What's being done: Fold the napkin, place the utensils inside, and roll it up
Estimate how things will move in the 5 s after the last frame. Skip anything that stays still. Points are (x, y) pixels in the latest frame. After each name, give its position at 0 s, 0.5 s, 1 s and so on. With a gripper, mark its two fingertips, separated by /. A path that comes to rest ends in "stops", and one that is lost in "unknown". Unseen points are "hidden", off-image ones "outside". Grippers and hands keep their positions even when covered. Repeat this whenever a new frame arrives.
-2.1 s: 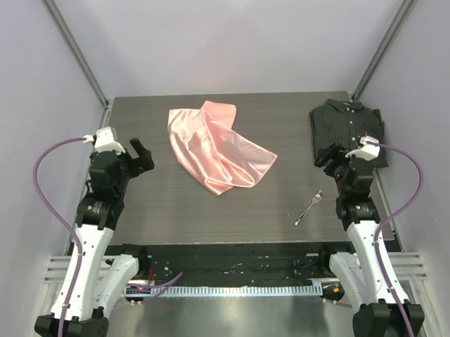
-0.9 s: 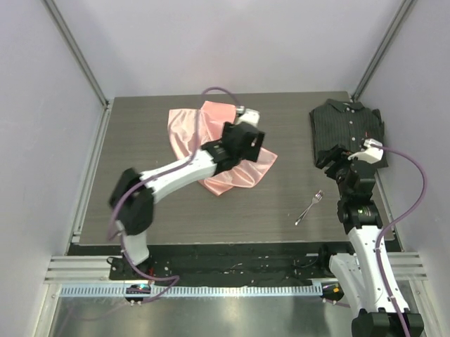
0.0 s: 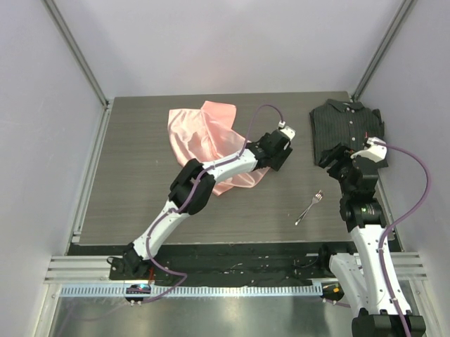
pink satin napkin: (215, 147) (215, 147) (214, 147) (203, 142) (182, 155) (164, 170) (164, 170) (164, 170) (164, 170) (171, 168) (190, 156)
robot's left gripper: (265, 154)/(278, 162) (270, 154)/(279, 159) (271, 153)/(271, 153) (213, 126)/(213, 126) (129, 161)/(130, 161) (120, 169)/(120, 169) (117, 171)/(117, 171) (118, 171)/(118, 171) (118, 172)/(118, 172) (121, 172)/(121, 171) (129, 145)/(129, 145)
robot's right gripper: (324, 151)/(342, 160) (322, 151)/(339, 160) (321, 152)/(339, 161) (302, 156)/(315, 161) (240, 175)/(253, 174) (200, 185)/(210, 180) (180, 197)/(190, 191) (179, 201)/(189, 196) (180, 201)/(186, 197) (192, 197)/(192, 197) (257, 148)/(257, 148)

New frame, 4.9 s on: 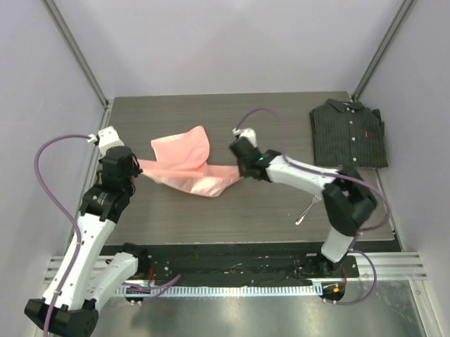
pink satin napkin: (188, 164) (194, 136) (212, 143) (216, 111) (220, 102) (237, 140) (249, 158) stops
robot's left gripper: (127, 160)/(127, 160) (115, 103)/(115, 102) (120, 68)/(121, 67) (149, 57)/(150, 57) (142, 93)/(142, 93) (147, 181)/(169, 172) (146, 168)/(171, 162) (155, 153)/(178, 148) stops
robot's right gripper: (244, 170)/(244, 170) (280, 104)/(280, 104) (303, 68)/(303, 68) (284, 51)/(284, 51) (301, 82)/(301, 82) (293, 173)/(303, 175) (291, 174)/(308, 179) (318, 185)/(332, 195) (319, 197)/(328, 206) (322, 204)/(322, 204) (321, 199)/(321, 199)

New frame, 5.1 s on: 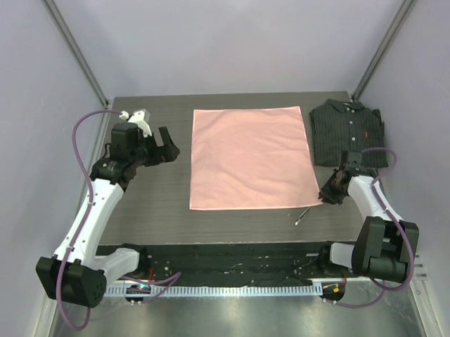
pink satin napkin: (252, 159) (252, 159) (252, 159) (252, 159) (246, 156) (235, 149) (230, 144) stops
robot's left gripper: (155, 155)/(179, 150) (155, 155)/(179, 150) (156, 155)/(179, 151) (156, 156)/(179, 151) (156, 158)/(179, 153) (155, 159)/(179, 155) (156, 161)/(179, 157) (156, 162)/(180, 158) (157, 163)/(180, 159) (172, 173)/(194, 169) (160, 156)/(185, 155)
robot's right gripper: (320, 198)/(322, 200) (317, 198)/(324, 203) (318, 200)/(324, 204) (320, 200)/(320, 200) (275, 159)/(275, 159) (233, 127)/(233, 127) (211, 114)/(211, 114) (202, 106)/(202, 106) (197, 109)/(206, 115) (214, 102)/(226, 107) (283, 169)/(298, 176)

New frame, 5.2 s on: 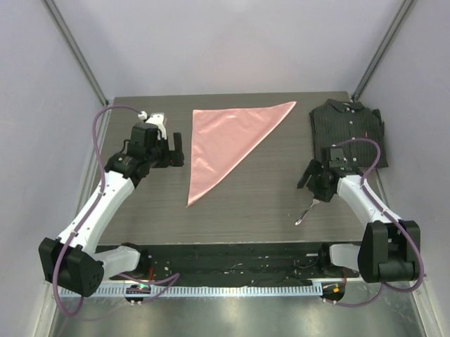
silver fork: (309, 208) (309, 208) (307, 207) (289, 194) (256, 159) (241, 143) stops
robot's right gripper: (299, 187)/(314, 197) (306, 200)/(319, 210) (309, 206)/(312, 209) (289, 192)/(289, 192) (245, 143)/(245, 143) (242, 142)/(242, 142) (243, 144)/(243, 144) (241, 142)/(244, 144) (241, 142)/(246, 147) (274, 126)/(279, 131) (277, 124)/(281, 129)

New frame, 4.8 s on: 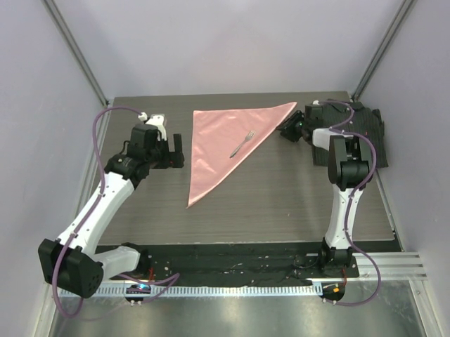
pink satin napkin: (228, 143) (228, 143) (228, 143) (228, 143) (228, 143) (227, 146) (225, 151) stops
silver fork: (242, 144) (242, 144) (242, 144) (242, 144) (242, 144) (240, 148) (236, 159) (233, 165) stops
robot's right gripper: (276, 128)/(280, 133) (282, 122)/(285, 126) (282, 120)/(285, 123) (283, 120)/(284, 122) (282, 121)/(282, 121) (279, 131)/(279, 131) (277, 157)/(277, 157) (281, 169)/(287, 174) (305, 173)/(313, 181) (307, 165)/(312, 173) (308, 163)/(310, 169)

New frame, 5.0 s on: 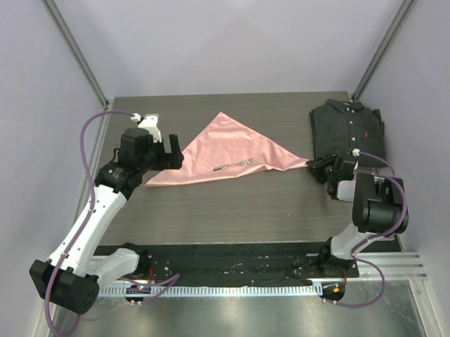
pink satin napkin: (226, 154) (226, 154) (227, 154) (227, 154) (227, 154) (224, 154) (219, 153) (215, 153) stops
robot's left gripper: (158, 156)/(183, 156) (158, 156)/(183, 156) (158, 156)/(183, 156) (159, 156)/(184, 156) (159, 156)/(184, 156) (160, 156)/(185, 157) (160, 156)/(185, 157) (160, 157)/(185, 157) (160, 157)/(185, 157) (157, 167)/(181, 163) (149, 190)/(163, 176)
robot's right gripper: (308, 163)/(310, 168) (309, 165)/(309, 165) (310, 166)/(310, 166) (312, 165)/(312, 165) (311, 161)/(311, 161) (290, 150)/(290, 150) (238, 157)/(238, 157) (217, 161)/(217, 161) (212, 167)/(212, 167) (206, 165)/(214, 166) (225, 150)/(232, 150)

